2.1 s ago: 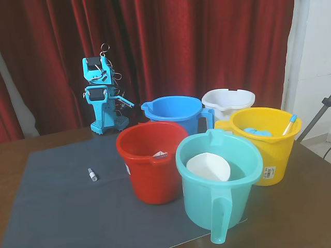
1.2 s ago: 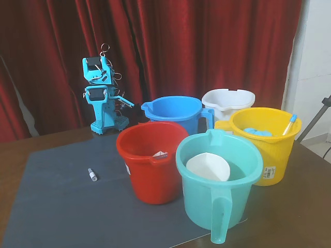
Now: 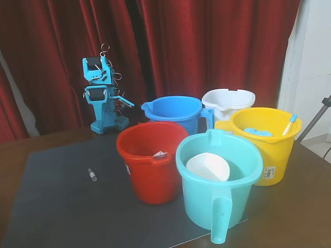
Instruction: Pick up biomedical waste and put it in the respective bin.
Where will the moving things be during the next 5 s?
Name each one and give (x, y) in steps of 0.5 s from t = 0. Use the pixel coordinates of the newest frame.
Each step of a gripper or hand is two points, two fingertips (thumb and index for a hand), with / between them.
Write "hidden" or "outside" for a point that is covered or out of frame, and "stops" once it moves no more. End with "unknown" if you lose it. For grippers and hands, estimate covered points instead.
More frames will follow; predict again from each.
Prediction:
red plastic jug: (153, 161) (153, 161) (153, 161) (153, 161) (153, 161) (152, 160) (147, 159) (132, 158) (115, 156) (118, 154) (124, 150)
turquoise plastic jug: (219, 182) (219, 182) (219, 182) (219, 182) (219, 182) (218, 182) (214, 181) (210, 179) stops
plastic syringe with dark plunger: hidden hidden hidden hidden hidden hidden hidden hidden (72, 179) (66, 182) (66, 182)
gripper: (103, 130)/(103, 130) (98, 128)/(98, 128) (93, 118)/(92, 117) (91, 122)/(80, 120) (93, 135)/(71, 137) (105, 148)/(73, 153) (106, 164)/(75, 173) (91, 166)/(61, 176) (99, 162)/(69, 171) (100, 160)/(70, 169) (98, 122)/(75, 126)

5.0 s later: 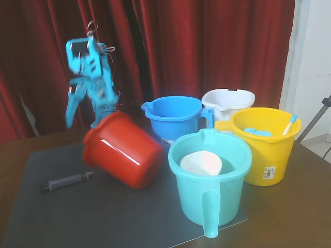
red plastic jug: (124, 150) (113, 155) (115, 153) (116, 152) (130, 153) (144, 154) (152, 154) stops
turquoise plastic jug: (210, 179) (210, 179) (210, 179) (210, 179) (210, 178) (211, 178) (211, 178) (211, 178) (211, 178) (217, 180) (222, 182)
plastic syringe with dark plunger: (66, 182) (66, 182) (66, 182) (66, 182) (66, 182) (66, 182) (66, 182) (66, 182) hidden hidden (147, 148)
human hand on the left: outside outside outside (25, 133)/(32, 118) (57, 125)/(65, 110) (90, 117)/(99, 103) (112, 121)/(121, 105) (118, 142)/(125, 122) (83, 181)/(96, 166) (90, 143)/(101, 129) (97, 105)/(107, 91)
human hand on the right: outside outside outside outside outside outside outside outside (229, 246)/(228, 223) (229, 241)/(233, 225) (229, 236)/(238, 226)
gripper: (98, 122)/(75, 126) (94, 83)/(94, 83) (99, 108)/(99, 108) (104, 129)/(104, 129) (104, 132)/(104, 132) stops

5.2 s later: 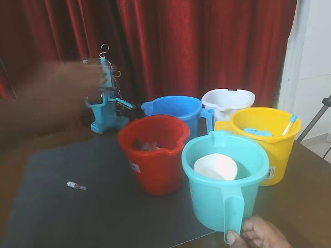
human hand on the right: (230, 234)/(240, 227) (204, 238)/(231, 236) outside outside outside (201, 104)/(150, 146) outside outside outside outside outside
gripper: (105, 132)/(105, 132) (105, 132)/(105, 132) (98, 125)/(98, 125) (91, 106)/(82, 94) (82, 135)/(73, 139) (65, 145)/(57, 147) (69, 165)/(62, 170) (73, 175)/(67, 180) (66, 172)/(60, 179) (67, 172)/(59, 179) (73, 177)/(66, 183)

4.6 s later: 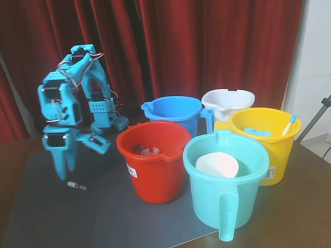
small glass ampoule with white label: (77, 185) (77, 185) (77, 185) (77, 185) (77, 185) (78, 185) (80, 167) (83, 123) (119, 85) (164, 72) (165, 91)
red plastic jug: (154, 161) (154, 161) (154, 161) (154, 161) (154, 161) (154, 161) (151, 161) (144, 161) (141, 161) stops
plastic syringe with dark plunger: (146, 153) (146, 153) (146, 153) (146, 153) (146, 153) (146, 153) (144, 153) (141, 153) stops
gripper: (72, 172)/(65, 179) (75, 180)/(69, 187) (73, 186)/(67, 193) (62, 185)/(54, 192) (73, 185)/(67, 191) (74, 185)/(73, 186) (76, 184)/(75, 185) (86, 113)/(84, 113) (129, 86)/(128, 85) (162, 84)/(162, 84) (162, 97)/(162, 97)

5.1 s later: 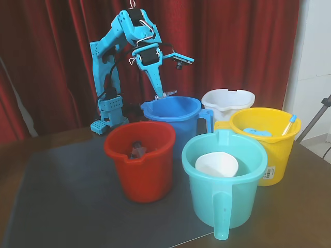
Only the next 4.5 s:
small glass ampoule with white label: (165, 95) (173, 100) hidden hidden hidden hidden hidden hidden hidden hidden
gripper: (162, 97)/(162, 97) (172, 94)/(174, 93) (134, 57)/(133, 56) (101, 67)/(101, 67) (109, 114)/(109, 114) (103, 132)/(103, 133) stops

